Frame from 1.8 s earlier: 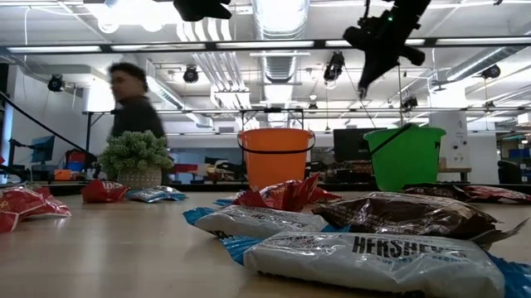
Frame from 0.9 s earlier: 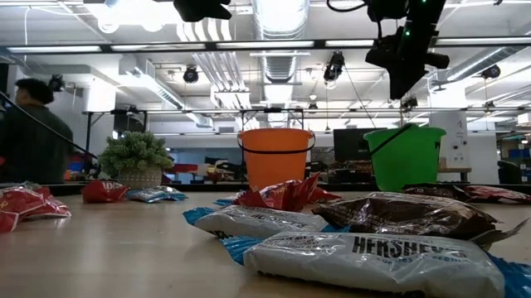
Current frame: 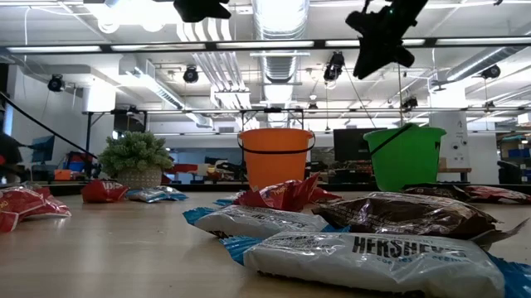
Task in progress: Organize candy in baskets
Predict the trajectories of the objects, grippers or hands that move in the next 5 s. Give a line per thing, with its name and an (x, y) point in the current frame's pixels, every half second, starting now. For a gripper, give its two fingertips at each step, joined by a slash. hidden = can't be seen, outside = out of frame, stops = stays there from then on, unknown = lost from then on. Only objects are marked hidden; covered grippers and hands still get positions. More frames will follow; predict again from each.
red wrapped candy bar: (496, 195) (496, 195) (496, 195) (496, 195) (496, 195) (496, 195) (496, 195) (496, 195) (500, 195) (506, 196) (505, 178)
robot's left gripper: (229, 14)/(228, 1) (229, 10)/outside (218, 12)/outside (200, 1)/outside outside outside stops
robot's right gripper: (355, 75)/(358, 78) (354, 78)/(366, 88) (384, 77)/(399, 88) (419, 80)/(436, 85) (458, 114)/(480, 115) (472, 140)/(500, 143) (482, 168)/(512, 170) (485, 178)/(517, 179) (495, 193)/(529, 191) (506, 207)/(528, 205) (517, 199)/(518, 199)

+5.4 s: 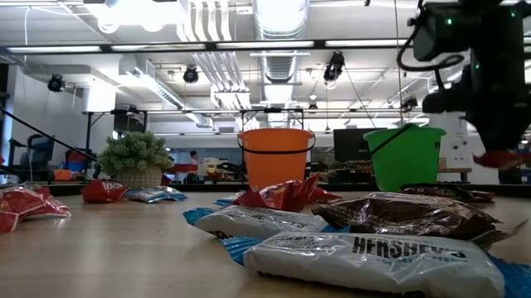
red wrapped candy bar: (503, 159) (488, 64) hidden hidden hidden hidden hidden hidden hidden hidden hidden
robot's left gripper: outside outside outside outside outside outside outside outside outside (180, 1)/outside (179, 28)/(178, 13)
robot's right gripper: (502, 158)/(502, 158) (486, 64)/(486, 64) outside outside outside outside outside outside outside outside/(523, 9) (486, 34)/(494, 41)

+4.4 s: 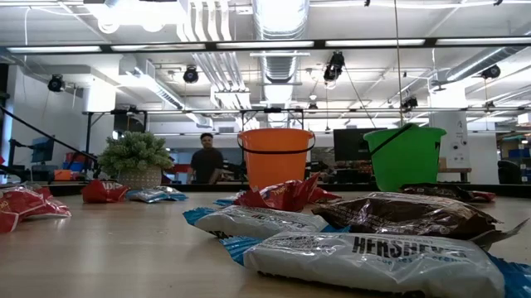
robot's left gripper: outside (180, 25)/(178, 10) (169, 27)/(169, 7) (136, 22)/(136, 0) (78, 19)/outside (22, 47)/outside outside outside outside outside outside
robot's right gripper: outside (488, 33)/(497, 41) (454, 23)/(460, 31) (450, 17)/(455, 26) (447, 17)/(454, 27) (441, 13)/(449, 24) (442, 13)/(451, 25) (441, 10)/(450, 23) (441, 7)/(450, 20) stops

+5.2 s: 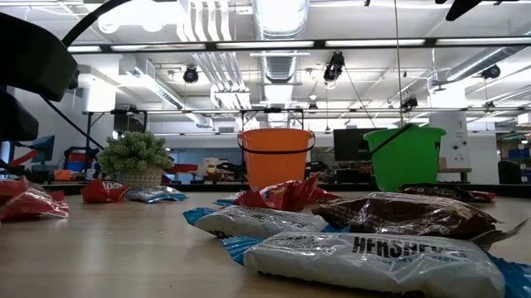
brown wrapped candy bar: hidden hidden hidden (116, 23) (175, 27) (191, 39) (199, 43) (198, 55) (193, 57) (194, 54) (196, 52)
robot's left gripper: outside outside outside (140, 16)/(140, 16) (182, 37)/(182, 37) (201, 46)/(201, 46) (205, 50)/(205, 50) (204, 58)/(204, 58) (197, 60)/(198, 60) (201, 56)/(201, 55) (203, 53)/(203, 53)
robot's right gripper: (440, 4)/(448, 19) (439, 1)/(447, 16) outside outside (360, 14)/(369, 22) (345, 34)/(354, 39) (329, 42)/(336, 49) (309, 67)/(315, 74) (302, 72)/(308, 78) (303, 67)/(311, 72) (302, 72)/(313, 80)

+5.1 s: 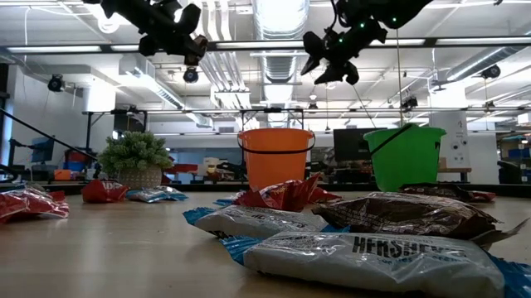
brown wrapped candy bar: (196, 51) (195, 61) (204, 58) (216, 49) (221, 37) (229, 31) (231, 31) (234, 31) (245, 36) (261, 44) (277, 52)
robot's left gripper: (202, 54)/(202, 54) (195, 60)/(195, 60) (212, 57)/(212, 57) (222, 50)/(222, 50) (229, 38)/(229, 37) (237, 31)/(237, 31) (239, 29)/(239, 29) (242, 25)/(242, 25) (247, 32)/(247, 32) (246, 29)/(246, 23) (243, 26)/(242, 15)
robot's right gripper: (304, 74)/(316, 82) (323, 82)/(335, 89) (311, 70)/(321, 80) (286, 39)/(293, 53) (271, 19)/(278, 35) (251, 18)/(257, 35) (237, 23)/(244, 39) (234, 18)/(240, 33) (237, 30)/(238, 31) (241, 26)/(241, 27) (275, 47)/(275, 48)

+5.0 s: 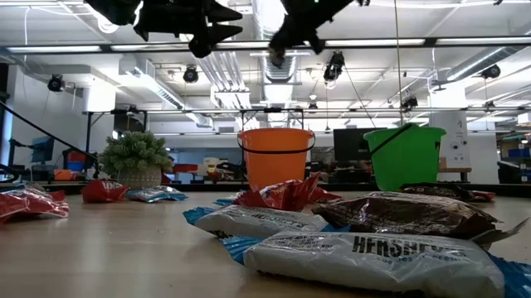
brown wrapped candy bar: (277, 52) (339, 79) (373, 86) hidden hidden hidden hidden hidden hidden hidden hidden
robot's left gripper: (243, 26)/(242, 15) (242, 30)/(242, 19) (242, 30)/(242, 19) (242, 30)/(242, 19) (242, 30)/(242, 19) (236, 26)/(233, 13) (217, 6)/outside outside outside outside (149, 7)/outside
robot's right gripper: (275, 47)/(275, 48) (334, 79)/(335, 79) (377, 91)/(377, 91) (392, 100)/(395, 99) (391, 97)/(396, 96) (380, 79)/(386, 82) (361, 67)/(365, 73) (340, 63)/(345, 70) (332, 84)/(337, 91) (333, 74)/(337, 81) (336, 75)/(340, 81)

